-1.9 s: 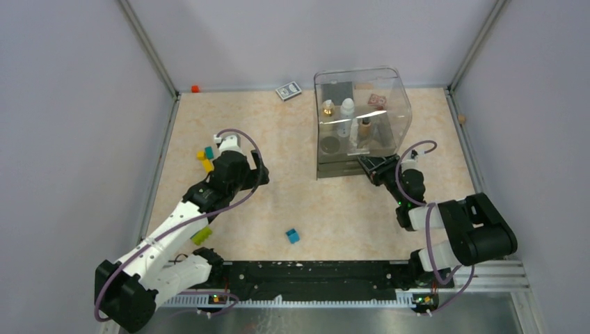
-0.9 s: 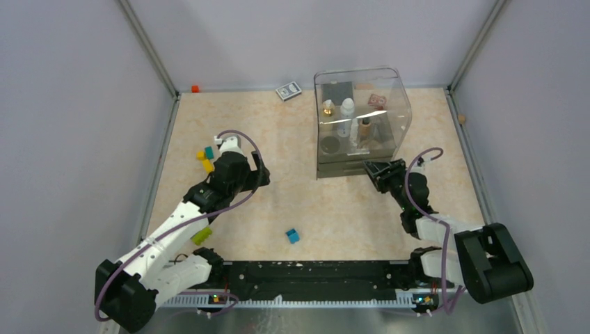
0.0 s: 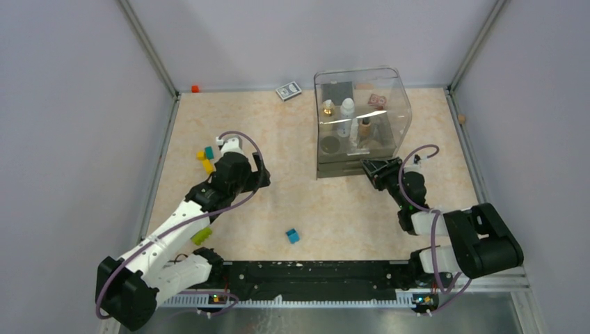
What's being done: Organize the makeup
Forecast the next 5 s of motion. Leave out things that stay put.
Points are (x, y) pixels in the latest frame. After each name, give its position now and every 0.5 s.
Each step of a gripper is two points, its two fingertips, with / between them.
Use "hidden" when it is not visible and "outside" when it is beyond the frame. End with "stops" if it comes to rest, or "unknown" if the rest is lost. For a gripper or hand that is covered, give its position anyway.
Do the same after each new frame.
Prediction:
clear organizer drawer: (357, 158) (356, 156) (358, 160) (361, 168) (362, 172) stops
robot's left gripper: (244, 179)/(268, 174) (244, 179)/(268, 174) (244, 179)/(268, 174) (244, 181)/(268, 175) (243, 181)/(268, 175) (226, 170)/(251, 161) (216, 171)/(238, 161) (224, 166)/(237, 159) (231, 162)/(231, 162) (270, 161)/(270, 161) (314, 178)/(314, 178)
robot's right gripper: (362, 159)/(364, 165) (360, 158)/(361, 163) (360, 159)/(360, 159) (367, 175)/(368, 175) (373, 181)/(375, 186) (378, 181)/(383, 187) (379, 181)/(385, 187) (379, 182)/(385, 187) (381, 182)/(386, 188) (397, 171)/(405, 176) (405, 171)/(413, 176)

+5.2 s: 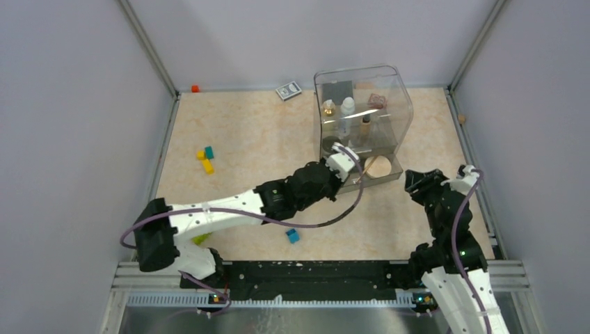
clear organizer drawer: (362, 173) (362, 173) (362, 173) (362, 173) (362, 173) (362, 173) (362, 173) (361, 169) (359, 164) (357, 159) (356, 157)
robot's left gripper: (345, 175)/(345, 175) (367, 166)/(367, 166) (354, 157)/(364, 176) (319, 73)/(346, 89) (297, 62)/(320, 67) (305, 71)/(318, 74) (312, 72)/(318, 74) stops
robot's right gripper: (409, 170)/(418, 176) (414, 173)/(424, 179) (406, 174)/(417, 181) (399, 177)/(409, 184) (397, 178)/(407, 185) (397, 179)/(406, 185) (387, 185)/(395, 191) (377, 188)/(379, 190) (367, 179)/(369, 181) (359, 165)/(360, 167) (353, 160)/(354, 161)

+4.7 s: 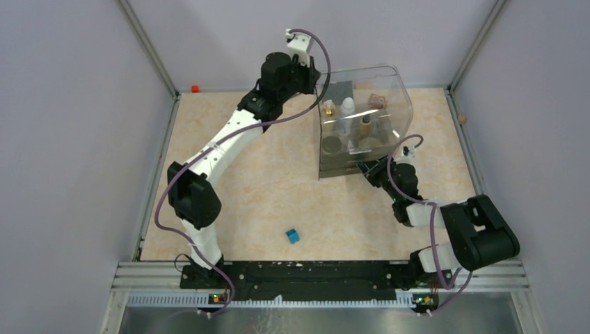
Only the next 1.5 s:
robot's left gripper: (315, 73)/(318, 74) (306, 72)/(317, 75) (266, 85)/(287, 87) (232, 172)/(258, 168)
robot's right gripper: (357, 162)/(358, 164) (355, 160)/(356, 161) (376, 169)/(381, 173) (384, 171)/(406, 184)

